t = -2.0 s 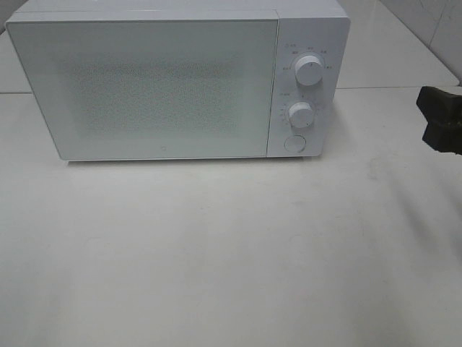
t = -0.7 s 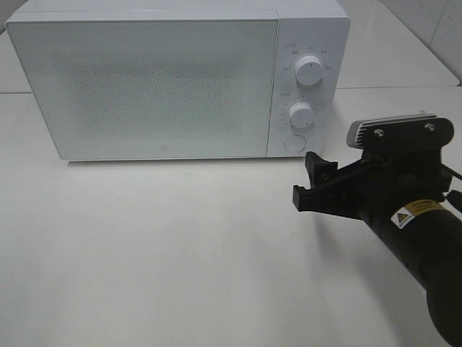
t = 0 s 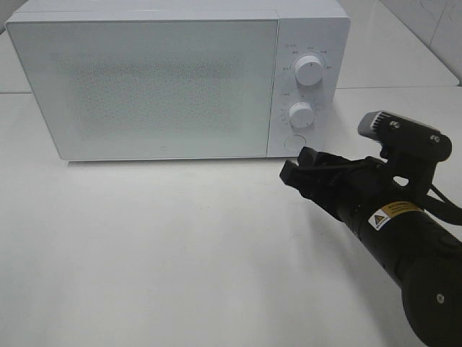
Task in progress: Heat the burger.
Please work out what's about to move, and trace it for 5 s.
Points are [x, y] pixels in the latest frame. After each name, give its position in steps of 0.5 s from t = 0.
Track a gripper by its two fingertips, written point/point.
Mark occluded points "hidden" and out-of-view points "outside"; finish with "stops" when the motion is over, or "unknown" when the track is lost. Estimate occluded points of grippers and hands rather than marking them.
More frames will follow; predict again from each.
white microwave door: [149, 87] [149, 87] [149, 87] [149, 87] [149, 87] [149, 87] [149, 87] [148, 100] [123, 139] [105, 155] [102, 156]
right gripper: [302, 151]/[308, 153] [316, 159]/[320, 164] [324, 165]/[326, 172] [309, 158]/[311, 165] [295, 148]/[296, 154] [292, 141]/[294, 147] [291, 140]/[292, 146] [290, 139]/[292, 145] [291, 138]/[292, 144] [294, 141]/[296, 147] [298, 151]/[301, 156]

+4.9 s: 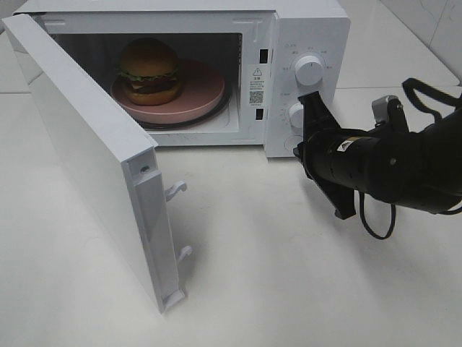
right gripper: [295, 149]/[298, 154] [308, 160]/[312, 165] [322, 172]/[325, 176] [333, 180]/[336, 184] [336, 174]/[340, 178] [340, 168]/[343, 171] [332, 159]/[335, 162] [300, 145]/[303, 149] [260, 134]/[264, 138] [234, 127]/[237, 133] [216, 128]/[218, 135]

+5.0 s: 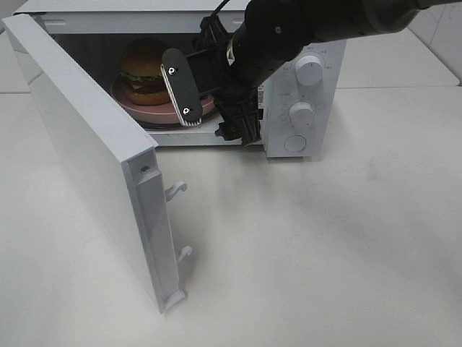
burger: [149, 72] [149, 72] [149, 72] [149, 72] [151, 71] [160, 67] [162, 67] [156, 71] [150, 69] [151, 75] [169, 89]
pink plate: [168, 93] [168, 93] [168, 93] [168, 93] [170, 92] [176, 89] [178, 89] [171, 95] [167, 92] [170, 98] [190, 115]
right gripper: [216, 128]/[218, 135] [206, 121]/[206, 139] [195, 115]/[196, 135] [189, 111]/[190, 129] [190, 113]/[191, 125] [194, 109]/[195, 119] [199, 108]/[200, 117] [203, 111]/[204, 120] [205, 106]/[207, 114] [211, 111]/[213, 119] [233, 132]/[235, 140]

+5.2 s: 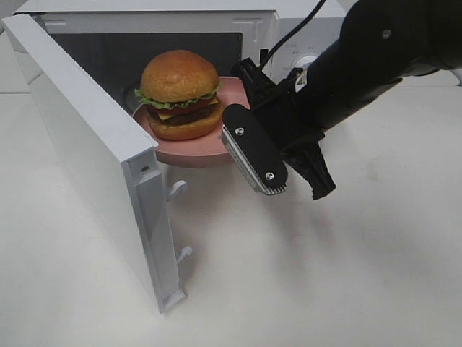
burger: [180, 95] [212, 106] [250, 109] [290, 106] hidden hidden hidden hidden hidden hidden hidden
pink plate: [202, 121] [235, 137] [277, 147] [335, 150] [379, 139] [424, 128] [459, 120] hidden hidden hidden hidden
right gripper: [245, 141]/[247, 150] [276, 164]/[281, 175] [317, 188]/[325, 204] [365, 200]/[374, 218] outside outside outside outside outside [452, 240]/[455, 253] [453, 238]/[455, 255]

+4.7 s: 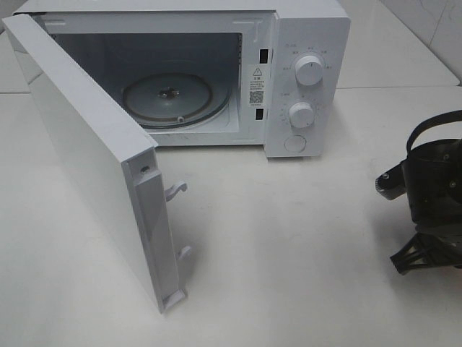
right gripper: [452, 240]/[455, 253] [453, 237]/[455, 256] [457, 230]/[455, 257] [444, 223]/[435, 253] [426, 226]/[413, 246] [433, 236]/[426, 243] outside outside outside outside outside

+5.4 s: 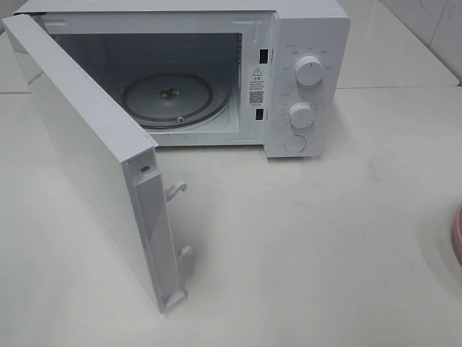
white microwave door: [102, 156] [102, 156] [102, 156] [102, 156] [104, 155] [108, 153] [142, 117] [149, 96] [149, 92] stops
left gripper: outside outside outside outside outside [40, 95]/[45, 99] [89, 89]/[95, 93] [153, 77]/[160, 80] [208, 67]/[216, 69] [217, 72]/[224, 74] [225, 76]/[232, 79]

